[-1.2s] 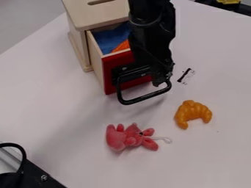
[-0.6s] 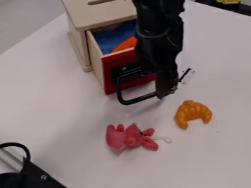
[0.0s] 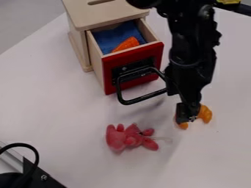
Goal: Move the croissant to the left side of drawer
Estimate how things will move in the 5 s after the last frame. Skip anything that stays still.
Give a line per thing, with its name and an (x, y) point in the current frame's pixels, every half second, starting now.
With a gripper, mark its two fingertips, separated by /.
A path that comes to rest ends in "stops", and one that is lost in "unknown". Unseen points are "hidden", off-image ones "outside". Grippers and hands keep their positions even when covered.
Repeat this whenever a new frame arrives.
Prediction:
toy croissant: (193, 113) (193, 114) (194, 117) (187, 106) (175, 85) (163, 64) (108, 42) (69, 51) (62, 69) (61, 84) (61, 91)
black robot gripper: (184, 122)/(173, 94) (191, 126)/(181, 101) (193, 128)/(185, 106) (185, 117)/(177, 98) (172, 96)/(163, 78) (159, 75)/(148, 59) (107, 53)/(90, 43) (72, 60)/(50, 56) (66, 77)/(44, 75) (66, 90)/(44, 89) (68, 97)/(44, 97)

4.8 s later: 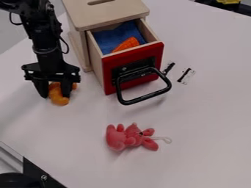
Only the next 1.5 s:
black robot gripper: (66, 97)/(44, 97) (71, 97)/(44, 96) (73, 96)/(45, 94) (75, 81)/(46, 81)

